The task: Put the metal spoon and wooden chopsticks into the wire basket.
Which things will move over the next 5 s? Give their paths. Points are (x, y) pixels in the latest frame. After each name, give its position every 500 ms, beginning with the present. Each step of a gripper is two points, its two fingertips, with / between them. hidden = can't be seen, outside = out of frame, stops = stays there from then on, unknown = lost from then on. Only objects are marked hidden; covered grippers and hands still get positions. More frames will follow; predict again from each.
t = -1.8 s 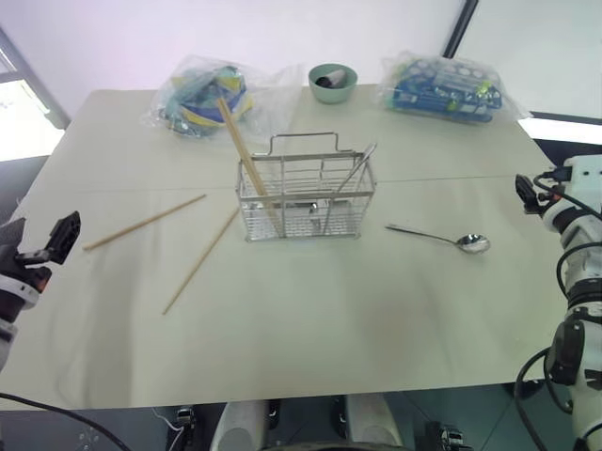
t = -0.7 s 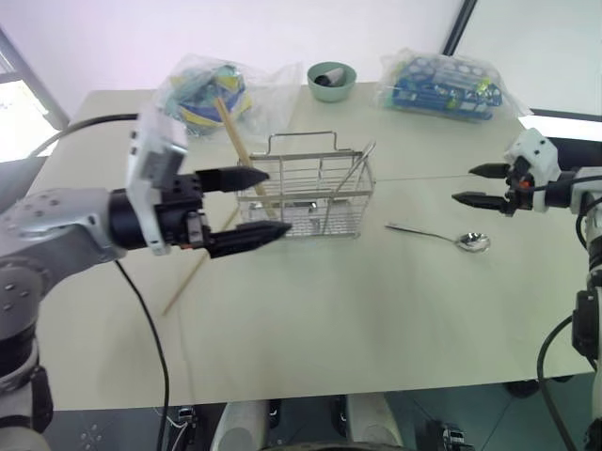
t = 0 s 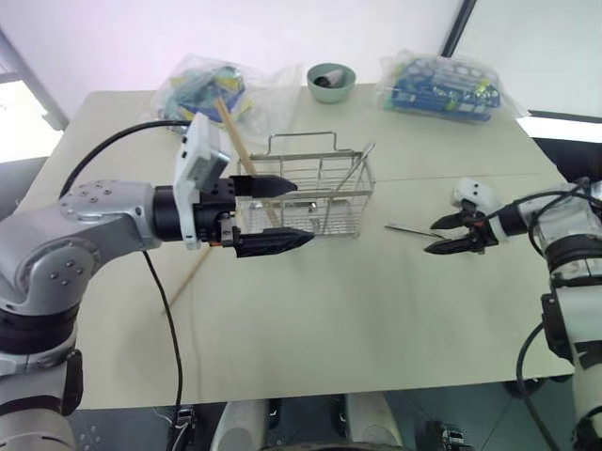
metal spoon: (440, 238) (413, 212) (379, 181) (354, 155) (342, 139) (340, 183) stops
wooden chopstick: (201, 261) (201, 261) (201, 261) (201, 261) (201, 261) (201, 261) (201, 261) (206, 258) (208, 257) (198, 184) (186, 93)
left gripper: (298, 187)/(315, 235) (296, 171)/(314, 219) (291, 150)/(310, 197) (286, 133)/(307, 179) (280, 123)/(304, 168) (236, 88)/(267, 127) (195, 163)/(227, 187) (209, 205)/(237, 224) (230, 211)/(244, 222) outside outside
right gripper: (430, 227)/(423, 250) (405, 204)/(400, 220) (374, 175)/(371, 185) (355, 145)/(350, 153) (353, 115)/(341, 124) (392, 81)/(372, 103) (396, 151)/(391, 185) (394, 171)/(390, 208) (396, 179)/(391, 217) stops

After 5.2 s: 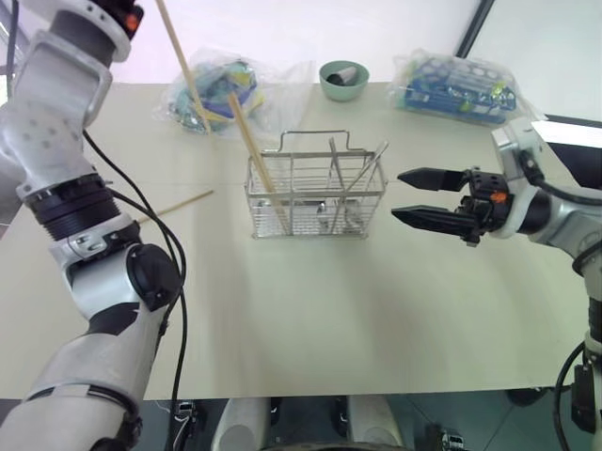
wooden chopstick: (181, 56) (242, 84) (271, 116) (280, 145) (288, 167) (291, 166) stops
wooden chopstick: (153, 217) (153, 217) (152, 217) (150, 218) (149, 218) (167, 180) (185, 143) (206, 60) (231, 99) (255, 139) (275, 170)
left gripper: outside (266, 0)/(275, 0) (249, 33)/(259, 36) (205, 107)/(221, 121) (168, 175)/(188, 195) (180, 137)/(194, 152) (193, 98)/(200, 110) (191, 0)/(197, 2) (225, 13)/(241, 18) (258, 26)/(285, 34) (272, 35)/(325, 47)
right gripper: (397, 177)/(390, 210) (402, 171)/(394, 204) (404, 167)/(395, 200) (401, 165)/(393, 196) (400, 163)/(391, 193) (403, 163)/(394, 192) (406, 163)/(397, 192) (406, 165)/(397, 195) (412, 164)/(402, 193) (418, 162)/(407, 190) (425, 160)/(412, 188)

